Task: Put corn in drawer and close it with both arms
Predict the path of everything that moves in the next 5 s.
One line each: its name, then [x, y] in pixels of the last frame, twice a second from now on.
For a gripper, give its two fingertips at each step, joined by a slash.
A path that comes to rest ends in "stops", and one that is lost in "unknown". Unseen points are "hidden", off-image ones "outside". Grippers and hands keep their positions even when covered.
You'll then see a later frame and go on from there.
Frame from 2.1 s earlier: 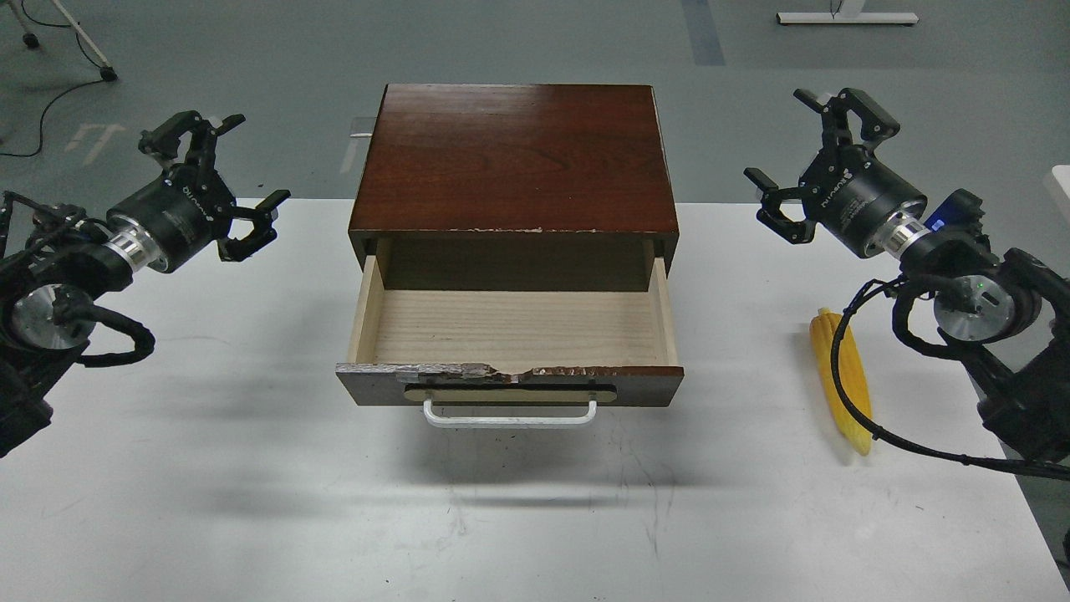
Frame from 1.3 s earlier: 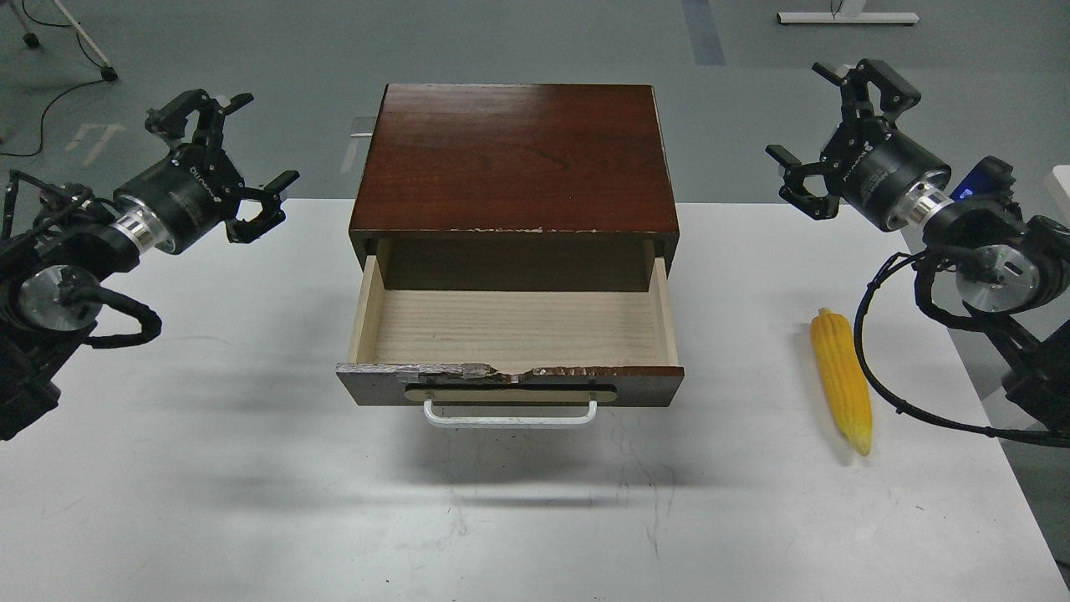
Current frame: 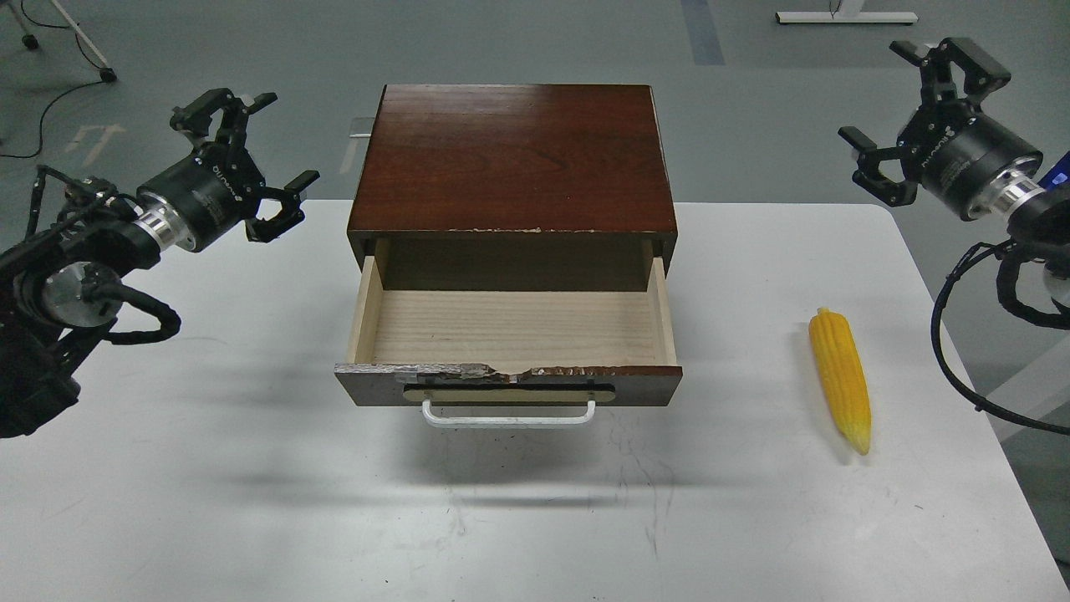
yellow corn cob: [841, 378] [841, 378] [841, 378] [841, 378] [811, 312] [672, 149] [496, 238] [504, 313] [510, 349] stops
robot's left gripper: [270, 97]/[311, 167] [276, 99]/[317, 169] [266, 94]/[310, 164] [259, 92]/[305, 161] [255, 104]/[301, 171] [228, 93]/[275, 162] [210, 95]/[258, 164] [204, 99]/[253, 168] [194, 90]/[245, 159] [206, 67]/[224, 129] [292, 27]/[275, 41]
robot's right gripper: [898, 49]/[848, 128] [934, 184]/[989, 204] [886, 312]/[939, 313] [822, 358]/[865, 361] [806, 307]/[808, 307] [633, 100]/[635, 97] [499, 291]/[508, 208] [482, 277]/[498, 193] outside [884, 70]/[836, 145] [865, 90]/[815, 161]

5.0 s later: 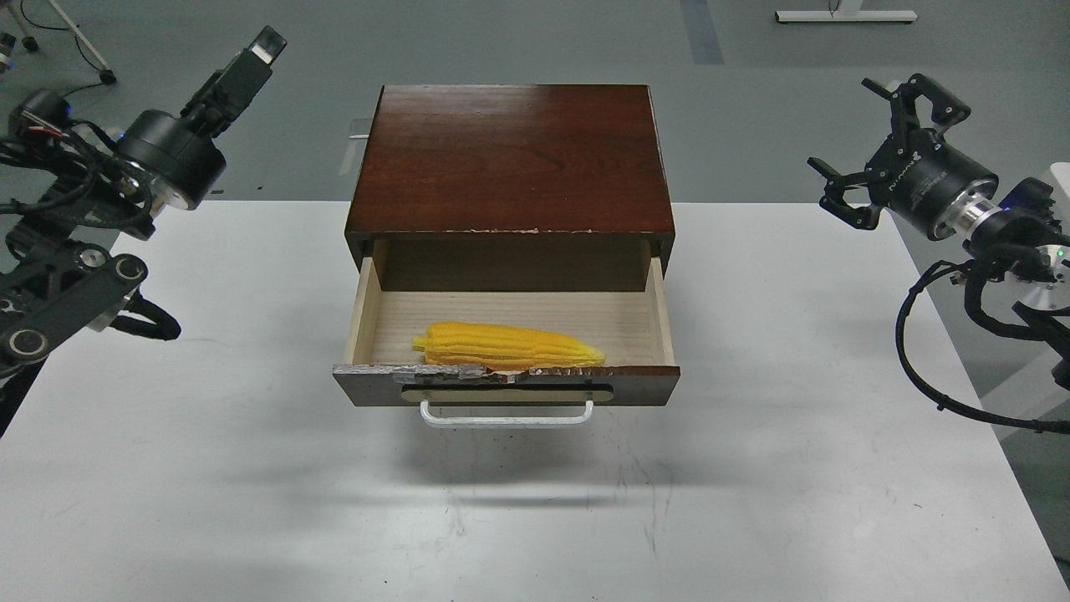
yellow corn cob: [510, 346] [510, 346] [510, 346] [510, 346] [510, 346] [510, 346] [510, 346] [510, 336] [510, 320] [512, 305] [510, 282]
wooden drawer with white handle: [512, 334] [512, 334] [512, 334] [512, 334] [512, 334] [512, 334] [512, 334] [512, 326] [512, 313] [513, 299] [510, 284]
robot's left gripper: [284, 32]/[260, 55] [415, 216]/[415, 216] [438, 269]/[438, 269] [428, 411]/[428, 411] [437, 463]/[437, 463] [473, 472]/[473, 472] [468, 449]/[468, 449] [470, 437]/[470, 437] [473, 416]/[473, 416] [487, 392]/[487, 392] [485, 365]/[485, 365]
robot's right gripper: [867, 89]/[816, 159] [863, 114]/[816, 183] [860, 144]/[817, 211] [851, 120]/[807, 188] [814, 85]/[773, 155] [830, 53]/[784, 124] [848, 80]/[802, 149] [848, 86]/[802, 154] stops

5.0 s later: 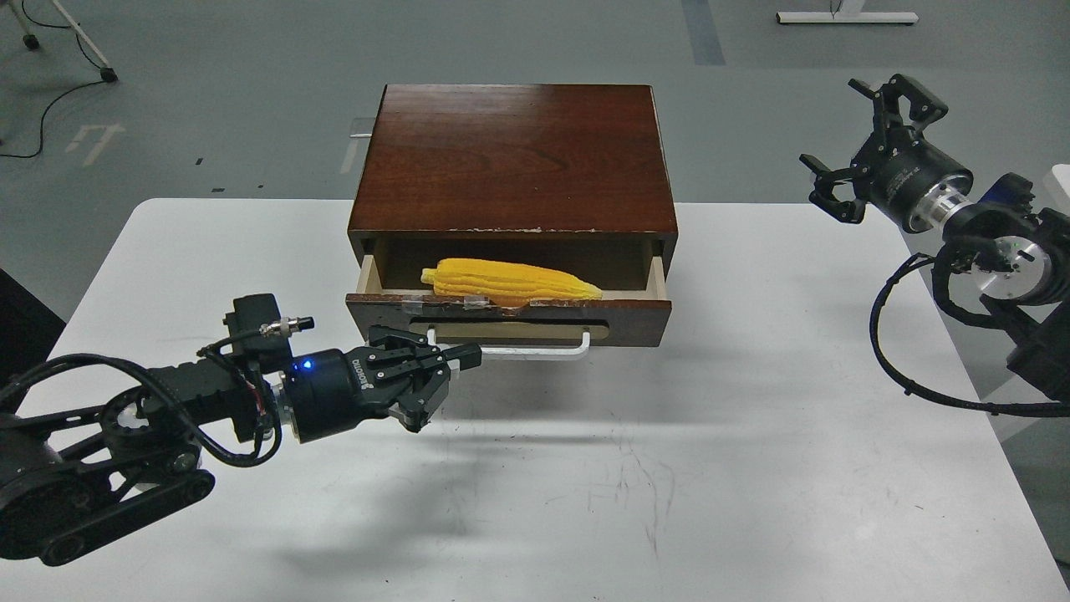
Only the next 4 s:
yellow corn cob: [510, 283] [513, 258] [510, 281] [508, 284] [510, 279] hidden hidden hidden hidden
wooden drawer with white handle: [510, 284] [510, 281] [510, 281] [510, 280] [512, 273] [512, 250] stops
robot's left gripper: [485, 366]/[485, 366] [489, 347]/[489, 347] [484, 354]/[484, 354] [472, 376]/[472, 376] [469, 362]/[469, 362] [480, 312]/[480, 312] [496, 349]/[460, 309] [414, 71]/[401, 97] [269, 111]/[295, 178]
robot's right gripper: [855, 89]/[809, 157] [855, 89]/[809, 157] [855, 102]/[810, 169] [852, 101]/[807, 168] [856, 100]/[811, 167] [856, 103]/[811, 169] [859, 111]/[815, 177] [858, 99]/[813, 166] [839, 91]/[790, 158]

